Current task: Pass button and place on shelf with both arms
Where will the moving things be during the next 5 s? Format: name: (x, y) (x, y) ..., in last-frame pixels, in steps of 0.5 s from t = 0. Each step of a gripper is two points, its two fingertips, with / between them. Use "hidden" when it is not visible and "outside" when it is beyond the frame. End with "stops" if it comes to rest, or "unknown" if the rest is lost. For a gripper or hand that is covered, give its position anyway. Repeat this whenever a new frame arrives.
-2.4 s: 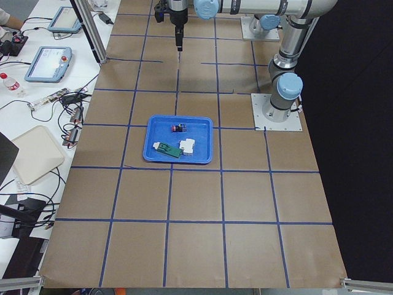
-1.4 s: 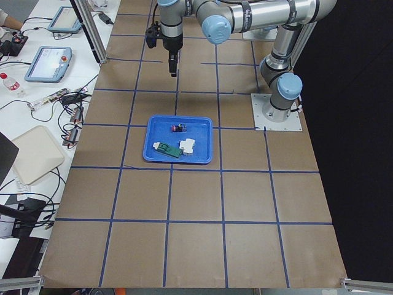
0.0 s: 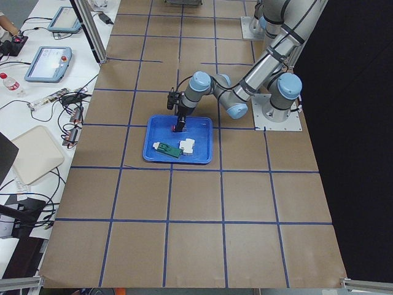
red and black push button: (179, 128) (179, 128) (179, 129) (179, 129) (168, 123) (165, 95) (163, 64) (170, 39) (177, 18) (181, 7) hidden
robot's left gripper: (177, 131)/(178, 118) (181, 137)/(181, 123) (184, 137)/(184, 125) (183, 135)/(183, 129) (172, 130)/(173, 125) (160, 106)/(163, 102) (161, 73)/(165, 71) (166, 44)/(172, 43) (174, 21)/(180, 21) (178, 10)/(184, 10) (179, 5)/(185, 6)

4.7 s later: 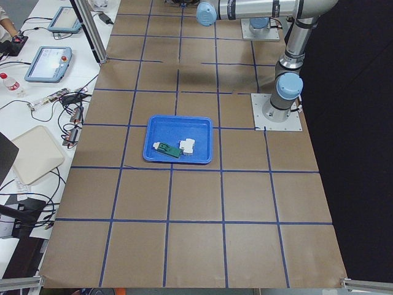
robot's left gripper: (178, 8)/(184, 8) (179, 5)/(185, 5) (179, 5)/(185, 5) (179, 5)/(185, 5) (179, 5)/(185, 5) (179, 5)/(185, 5) (179, 5)/(185, 5) (179, 5)/(185, 5) (179, 5)/(185, 5) (179, 4)/(185, 5) (175, 3)/(191, 4)

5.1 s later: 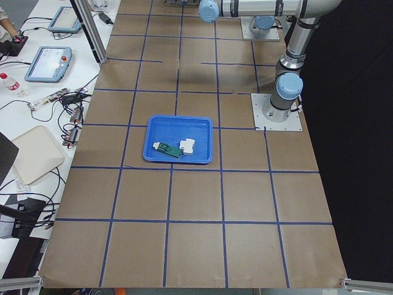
robot's left gripper: (175, 3)/(191, 4) (175, 19)/(191, 18) (172, 41)/(188, 36) (171, 55)/(184, 48) (173, 60)/(182, 50) (177, 61)/(181, 49) (177, 61)/(181, 49) (177, 61)/(181, 49) (178, 60)/(182, 48) (179, 59)/(181, 47) (180, 58)/(179, 46)

